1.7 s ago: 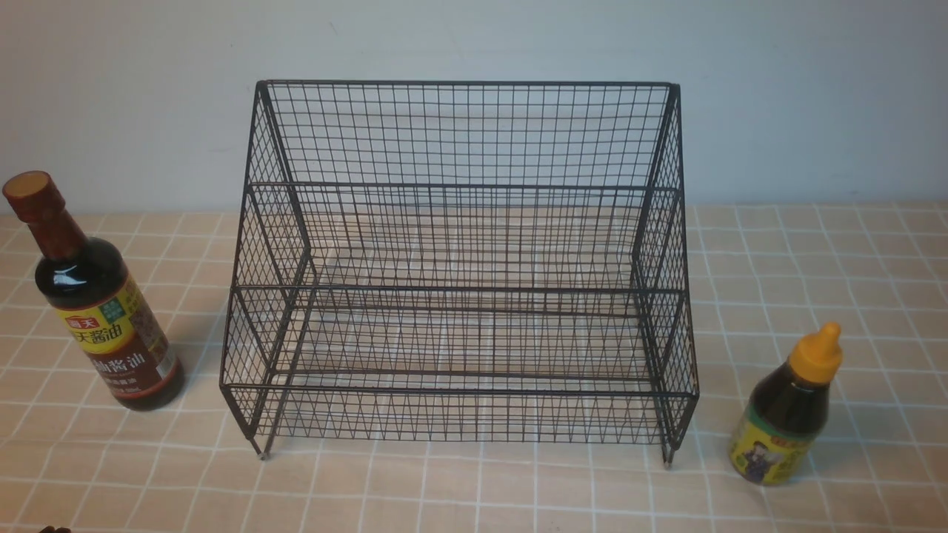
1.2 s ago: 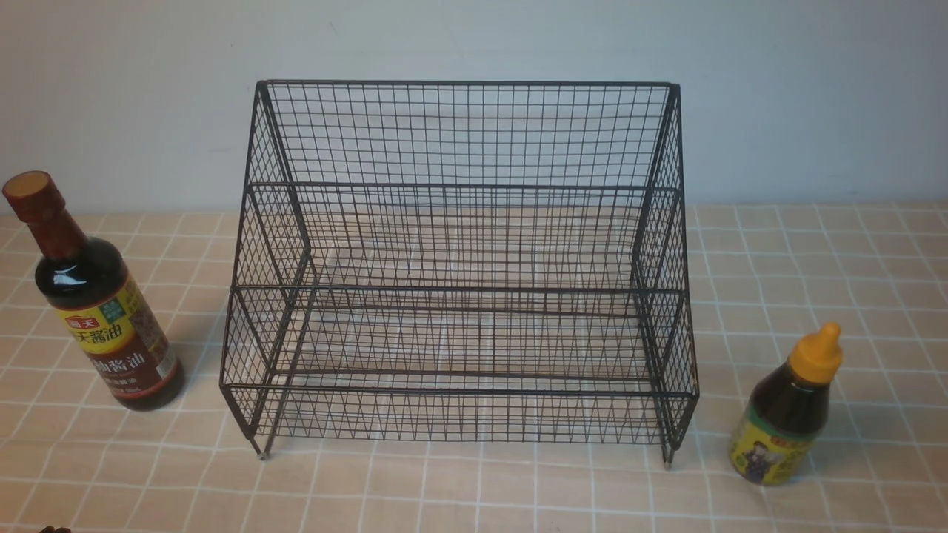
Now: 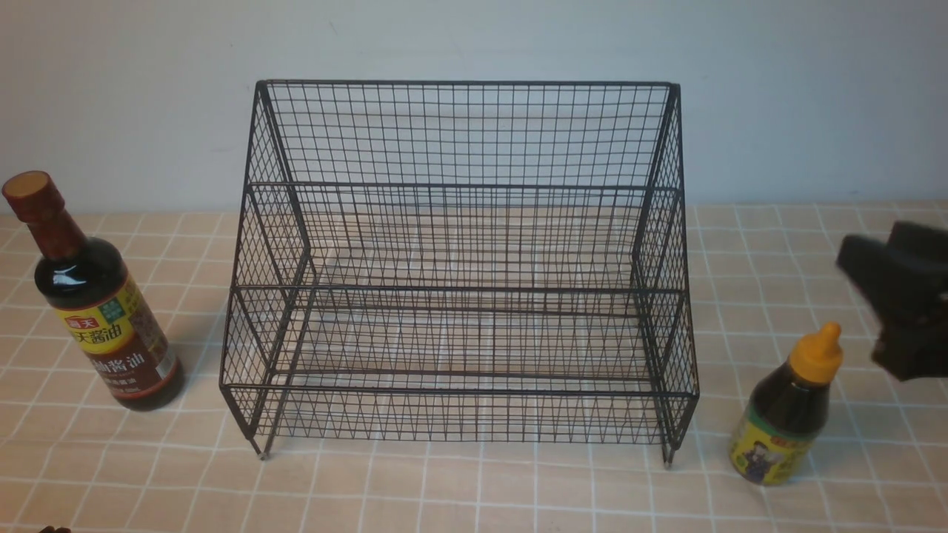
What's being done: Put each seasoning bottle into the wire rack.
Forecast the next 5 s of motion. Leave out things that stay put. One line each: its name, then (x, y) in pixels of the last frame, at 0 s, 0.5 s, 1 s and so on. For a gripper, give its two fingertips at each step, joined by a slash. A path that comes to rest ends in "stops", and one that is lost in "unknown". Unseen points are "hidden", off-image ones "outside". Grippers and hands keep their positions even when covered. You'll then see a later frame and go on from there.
small sauce bottle with yellow cap: (784, 415) (796, 395) (809, 375) (775, 237) (678, 281) (640, 330) (606, 355) stops
robot's right gripper: (857, 250)/(901, 240) (776, 342)/(843, 331) (802, 319)/(842, 312) (772, 154)/(807, 135) (654, 206)/(685, 181) (601, 261)/(634, 242) (571, 306)/(609, 290) (606, 213)/(658, 188) (908, 65)/(910, 63) (780, 299)/(781, 299) (755, 226)/(755, 226)

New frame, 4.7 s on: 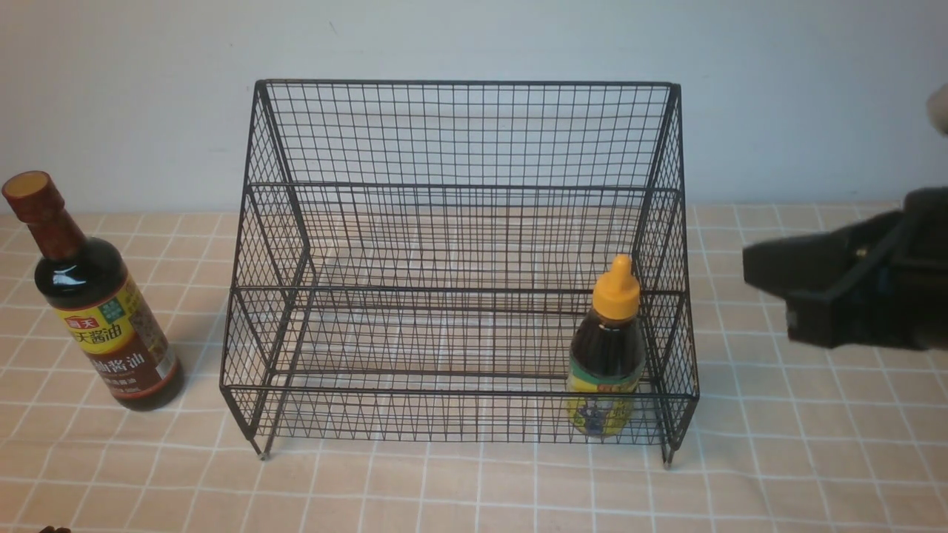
robot's left gripper: outside outside outside outside outside outside (43, 512)/(43, 512) outside (89, 260)/(89, 260) outside outside/(51, 159)
robot's right gripper: (757, 258)/(757, 258) (806, 148)/(806, 148) outside outside stops

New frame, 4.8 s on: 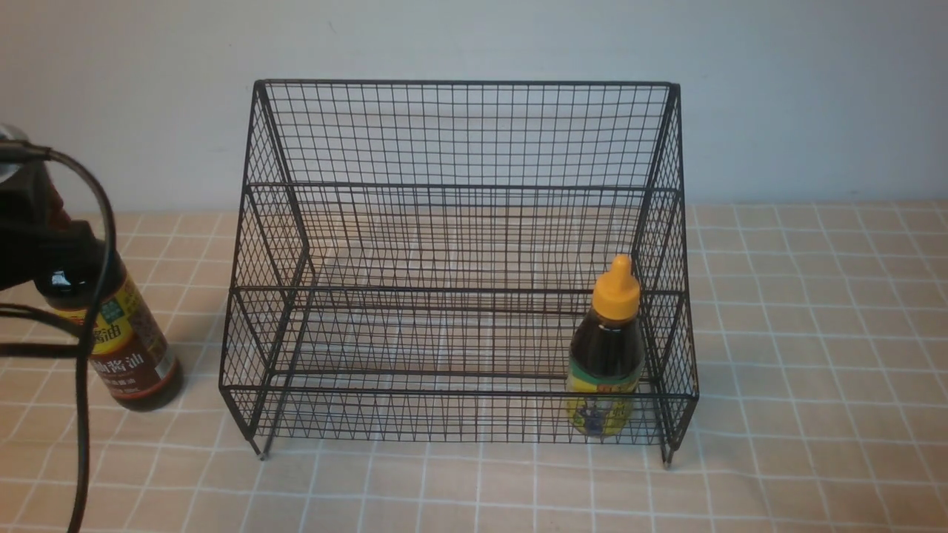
tall soy sauce bottle with brown cap: (99, 303) (97, 306) (78, 287) (72, 202) (179, 133) (296, 164) (310, 205) (323, 246) (331, 261) stops
robot's left gripper: outside/(34, 171) outside/(68, 189) (18, 215)/(58, 210) outside outside outside (315, 38)/(352, 45) (334, 159)/(366, 169) (332, 157)/(382, 172) (279, 94)/(327, 108) (174, 248)/(174, 248)

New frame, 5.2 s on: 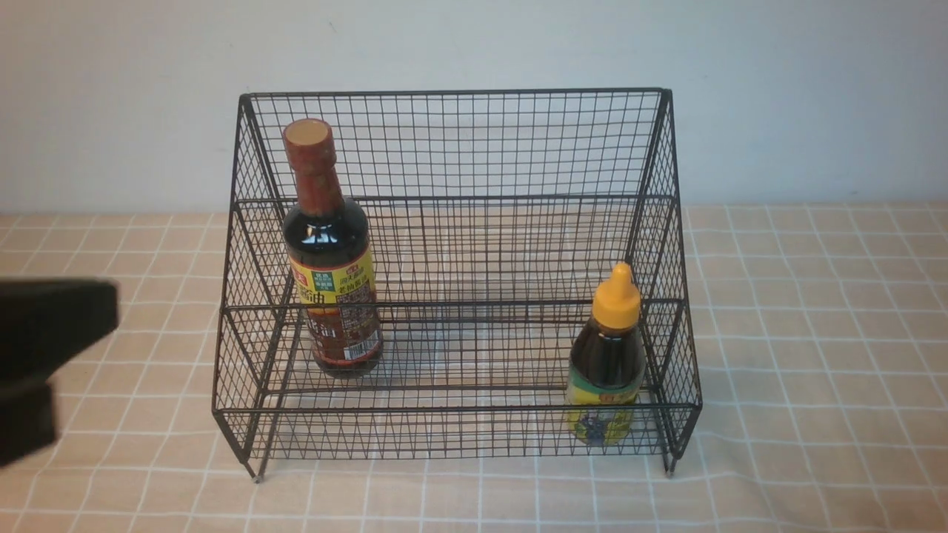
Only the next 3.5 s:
robot's left gripper: (118, 311)/(118, 311) (28, 437)/(28, 437) outside outside stops

